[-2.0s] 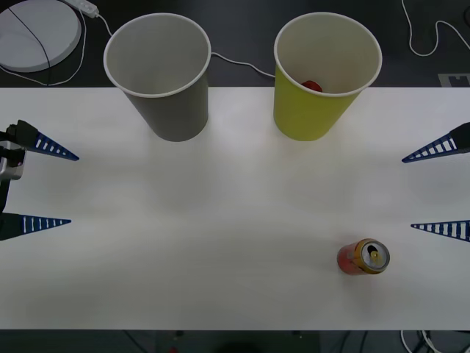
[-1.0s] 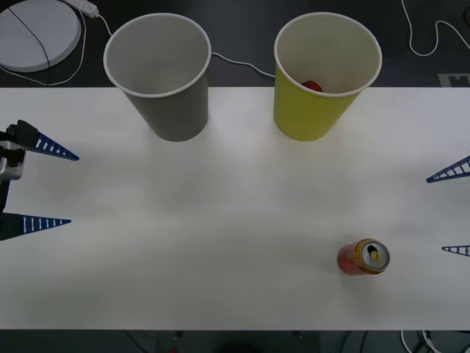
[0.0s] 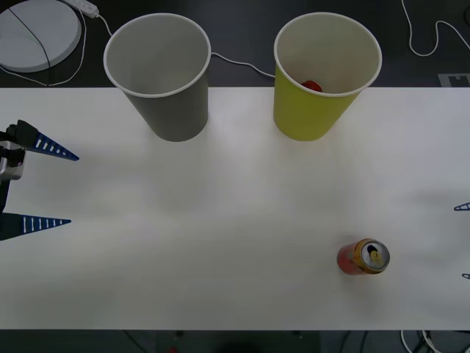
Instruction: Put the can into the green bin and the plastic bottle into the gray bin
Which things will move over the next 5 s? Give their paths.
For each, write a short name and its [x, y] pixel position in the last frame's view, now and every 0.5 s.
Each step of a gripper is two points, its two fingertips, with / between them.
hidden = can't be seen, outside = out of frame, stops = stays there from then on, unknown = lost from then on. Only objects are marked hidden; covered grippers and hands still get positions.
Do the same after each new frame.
orange and red soda can: [363, 257] [363, 257] [363, 257] [363, 257] [363, 257] [363, 257] [363, 259] [362, 258] [362, 250] [373, 239] [392, 223]
robot's right gripper: [465, 274]/[457, 212] [452, 284]/[450, 225] [429, 288]/[435, 234] [404, 293]/[415, 244] [376, 289]/[391, 245] [351, 283]/[367, 240] [336, 280]/[352, 236] [341, 266]/[348, 248] [343, 255]/[347, 244] [354, 247]/[356, 235] [373, 231]/[376, 220]

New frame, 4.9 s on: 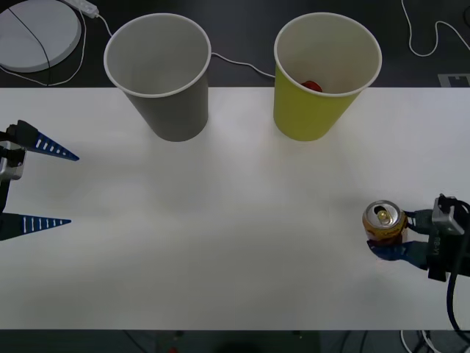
orange and red soda can: [386, 228] [410, 209] [452, 187] [462, 138] [444, 88] [402, 41] [360, 23] [342, 28] [328, 79] [323, 103] [323, 104]
robot's right gripper: [368, 237]/[370, 225] [390, 216]/[394, 206] [436, 196]/[441, 186] [448, 154]/[454, 144] [428, 104]/[434, 95] [381, 57]/[388, 49] [342, 44]/[349, 36] [331, 38]/[341, 28] [339, 37]/[368, 3] [379, 30]/outside [430, 43]/outside

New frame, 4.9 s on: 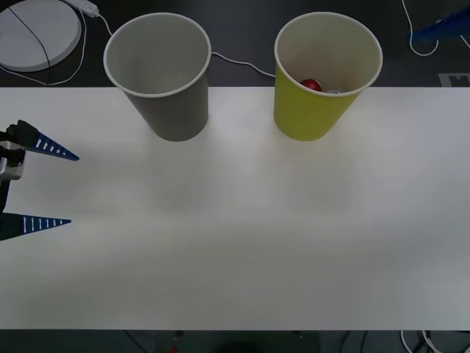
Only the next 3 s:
robot's right gripper: [418, 36]/outside [450, 78]/[459, 18] [465, 141]/[465, 74] [462, 204]/[451, 139] [443, 228]/[433, 165] [431, 244]/[421, 181] [428, 249]/[418, 186]

